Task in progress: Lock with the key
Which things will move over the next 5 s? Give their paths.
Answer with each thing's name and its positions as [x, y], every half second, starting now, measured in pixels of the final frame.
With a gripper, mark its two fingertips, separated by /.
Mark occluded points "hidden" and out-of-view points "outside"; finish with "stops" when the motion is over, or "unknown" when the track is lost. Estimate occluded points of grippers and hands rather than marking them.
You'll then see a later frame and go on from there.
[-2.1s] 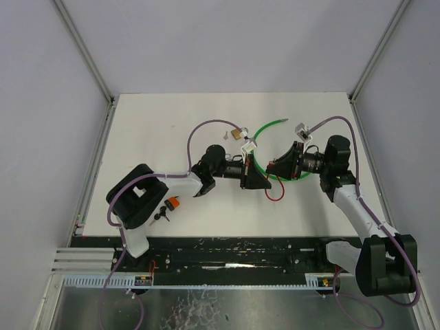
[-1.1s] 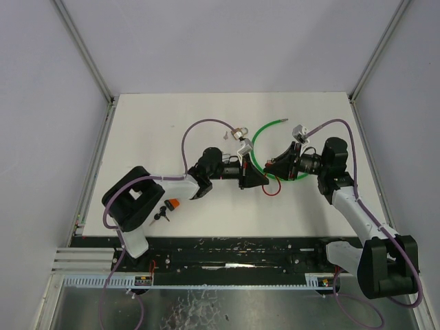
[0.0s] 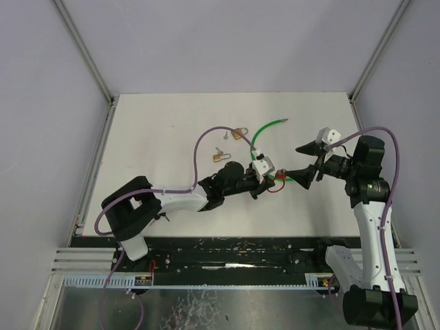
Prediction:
small silver key: [284, 171] [284, 174] [283, 174] hidden hidden hidden [286, 182] stops
robot's left gripper: [273, 181]/[274, 182] [268, 179]/[268, 180] [266, 179]/[267, 180] [265, 179]/[266, 180] [265, 179]/[265, 180] [266, 183]/[267, 184] [267, 187]/[268, 188] stops
robot's right gripper: [286, 171]/[296, 149] [288, 169]/[296, 157] [285, 173]/[288, 169] [281, 174]/[283, 172] [283, 173]/[283, 173] [284, 177]/[284, 177] [286, 184]/[286, 184] [291, 188]/[293, 176] [286, 191]/[293, 167] [288, 186]/[288, 180] [288, 186]/[288, 180]

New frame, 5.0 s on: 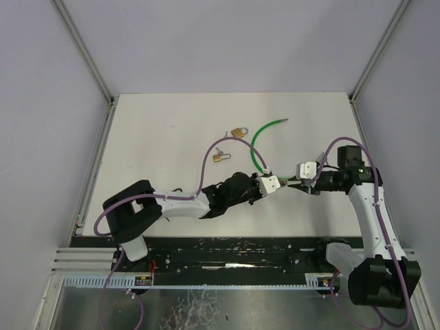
robot's right gripper: [288, 186]/[288, 181] [287, 185]/[287, 182] [288, 187]/[288, 187] [293, 190]/[293, 190] [293, 186]/[294, 176] [287, 173]/[291, 166] [282, 179]/[288, 175] [279, 181]/[282, 177] [279, 182]/[282, 178] [279, 178]/[284, 174] [278, 181]/[281, 179]

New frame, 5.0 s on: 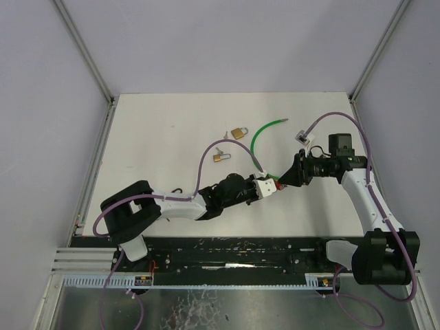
red cable padlock: [274, 185] [274, 185] [274, 184] [274, 185] [275, 188] [276, 188] [276, 188] [274, 184] [270, 178] [267, 176] [265, 174]
robot's left gripper: [267, 186]/[267, 187] [266, 185]/[267, 187] [266, 185]/[267, 186] [266, 188]/[267, 189] [267, 189]/[267, 190] [268, 190]/[268, 191] [268, 190]/[268, 191] [265, 186]/[265, 187] [265, 180]/[265, 181] [260, 177]/[261, 178] [259, 175]/[259, 176]
robot's right gripper: [278, 181]/[281, 178] [279, 183]/[279, 182] [283, 189]/[283, 188] [286, 202]/[289, 179] [283, 198]/[283, 191] [280, 197]/[280, 194] [280, 195]/[280, 195] [284, 195]/[284, 195] [287, 175]/[290, 170] [283, 176]/[284, 174] [279, 178]/[281, 176]

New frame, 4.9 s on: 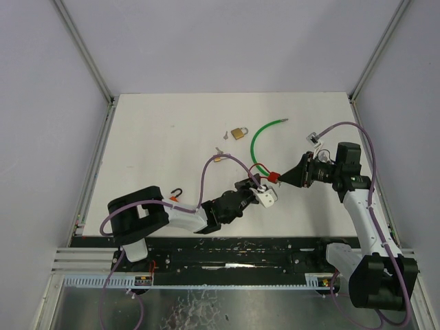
red cable padlock: [265, 174] [265, 173] [266, 175] [269, 179] [272, 182] [275, 183] [276, 189] [276, 191] [275, 191] [278, 188] [280, 189]
small silver key: [280, 181] [279, 181] [280, 183] [283, 187] [285, 190] [285, 187] [285, 191] [286, 193] [284, 194] [288, 190] [291, 189]
robot's left gripper: [259, 175]/[260, 176] [258, 174]/[259, 175] [258, 175]/[259, 176] [263, 180]/[264, 181] [266, 182]/[266, 183] [270, 186]/[270, 187] [270, 191]/[270, 192] [270, 193]/[270, 194] [269, 194]/[270, 195] [270, 193]/[270, 194] [284, 192]/[284, 193]
robot's right gripper: [279, 178]/[281, 176] [279, 179]/[281, 177] [279, 179]/[280, 178] [287, 180]/[287, 179] [293, 188]/[296, 174] [292, 195]/[290, 186] [291, 192]/[290, 186] [290, 193]/[288, 188] [285, 195]/[284, 192] [286, 193]/[286, 193] [296, 190]/[296, 190]

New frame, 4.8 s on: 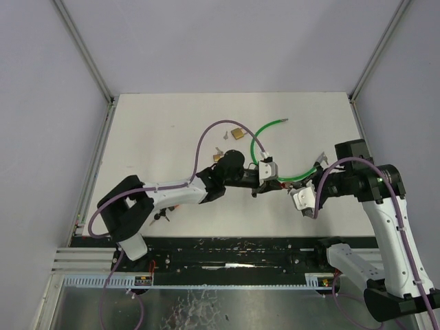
red cable padlock: [282, 185] [277, 198] [277, 197] [274, 198] [273, 188] [267, 178] [264, 175] [264, 175] [266, 176] [267, 177] [265, 170]
small silver key: [293, 186] [288, 196] [289, 194] [287, 196] [283, 192] [280, 182] [279, 179] [279, 180] [280, 181] [281, 181] [278, 172]
robot's left gripper: [281, 185]/[281, 187] [275, 199]/[275, 200] [276, 199]/[276, 200] [269, 202]/[269, 203] [268, 189]/[268, 191] [260, 179]/[260, 180] [259, 178]/[260, 179] [259, 177]/[259, 178] [259, 177]/[260, 179] [262, 179]/[262, 181] [261, 174]/[262, 175]
robot's right gripper: [293, 186]/[293, 186] [295, 195]/[295, 195] [296, 192]/[296, 192] [300, 188]/[299, 180] [282, 180]/[290, 166] [283, 174]/[288, 169] [280, 175]/[283, 173] [278, 178]/[280, 176] [280, 178]/[280, 178] [282, 181]/[285, 176] [284, 191]/[295, 166]

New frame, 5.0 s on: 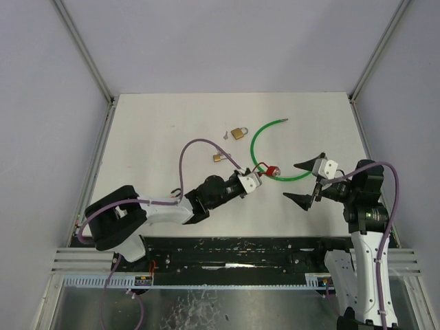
red cable padlock: [265, 170] [270, 176] [270, 177] [270, 178] [271, 180] [270, 179] [271, 178] [272, 177] [272, 178] [270, 178] [263, 174]
small silver key: [278, 172] [283, 179] [283, 181] [283, 182] [283, 185] [283, 182] [283, 181] [284, 181] [281, 182] [280, 182] [272, 176]
robot's left gripper: [261, 173]/[262, 174] [264, 179]/[265, 180] [264, 179]/[264, 181] [265, 180]/[265, 181] [265, 182]/[266, 184] [265, 182]/[265, 183] [264, 181]/[265, 182] [266, 175]/[266, 176] [265, 175]/[266, 177] [263, 176]/[263, 177] [258, 174]/[258, 176]
robot's right gripper: [284, 191]/[294, 165] [283, 199]/[286, 179] [286, 191]/[289, 176] [287, 190]/[289, 176] [285, 187]/[287, 177] [283, 184]/[284, 179] [283, 181]/[283, 179] [285, 182]/[285, 179] [282, 182]/[283, 181] [283, 191]/[286, 177] [283, 196]/[288, 175]

